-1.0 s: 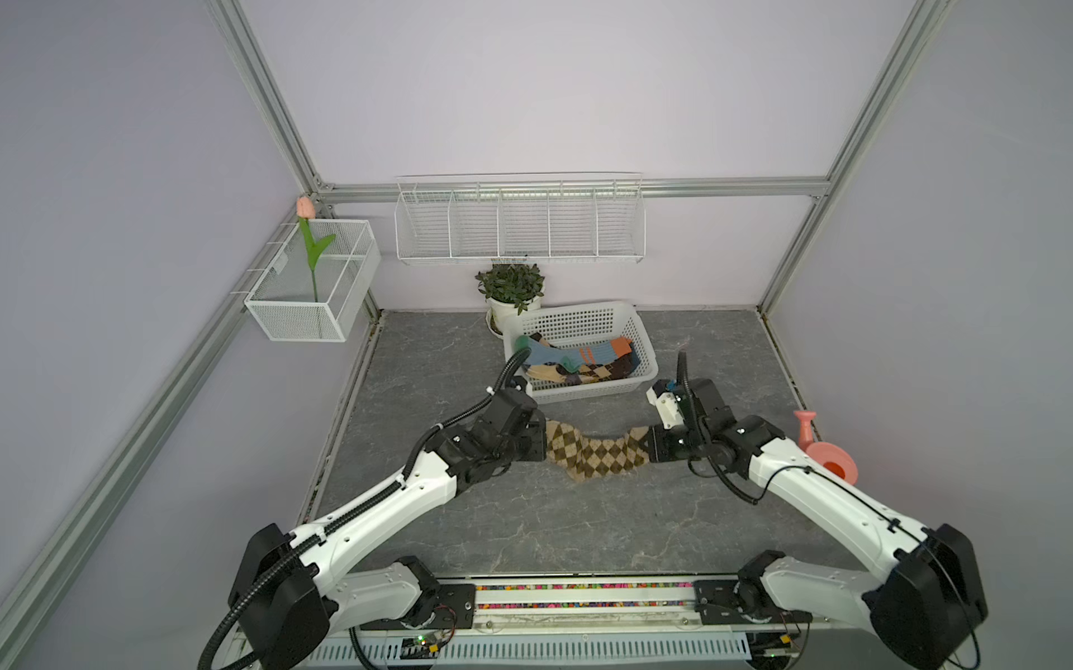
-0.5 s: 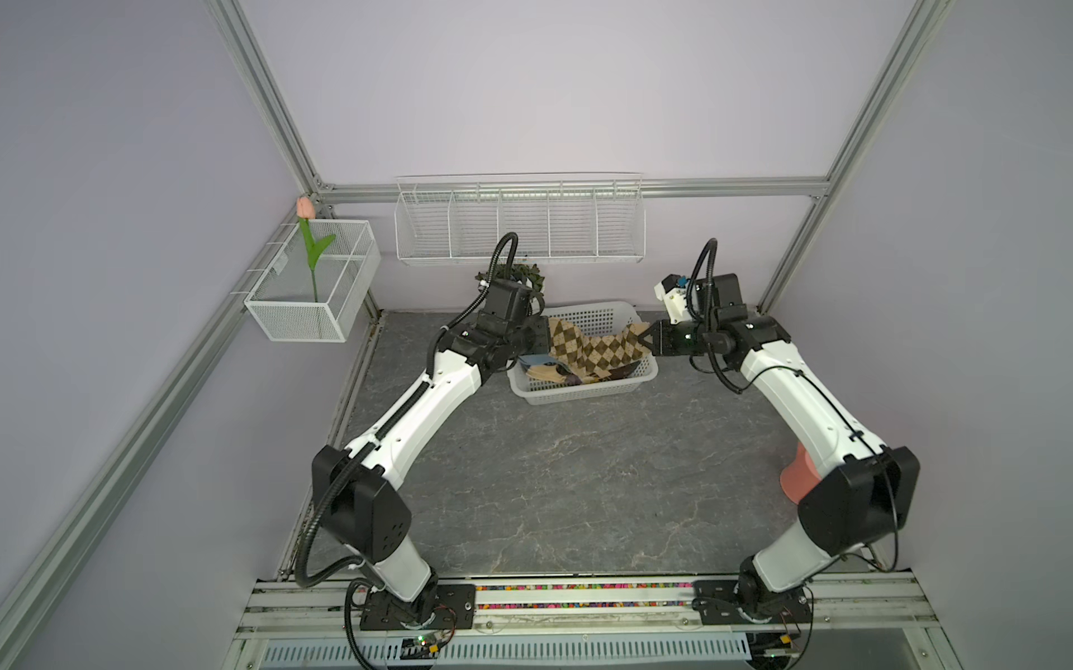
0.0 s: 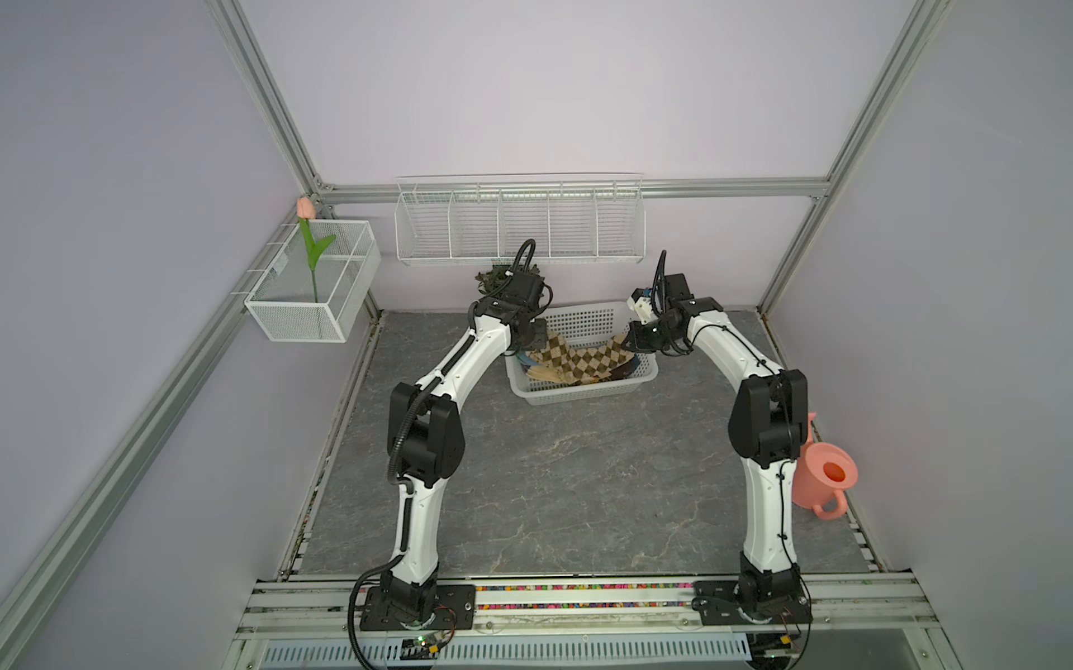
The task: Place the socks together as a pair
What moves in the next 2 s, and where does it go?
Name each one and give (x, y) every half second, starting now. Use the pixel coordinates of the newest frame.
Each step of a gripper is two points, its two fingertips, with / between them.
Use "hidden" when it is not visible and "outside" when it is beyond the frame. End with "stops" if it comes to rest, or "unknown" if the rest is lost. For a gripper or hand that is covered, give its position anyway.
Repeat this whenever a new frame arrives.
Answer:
robot's left gripper: (531, 340)/(532, 340) (504, 337)/(531, 338) (436, 358)/(477, 353) (408, 400)/(449, 394) (403, 405)/(444, 396)
robot's right gripper: (623, 346)/(625, 346) (625, 336)/(640, 335) (672, 343)/(711, 342) (704, 394)/(741, 397) (713, 403)/(749, 408)

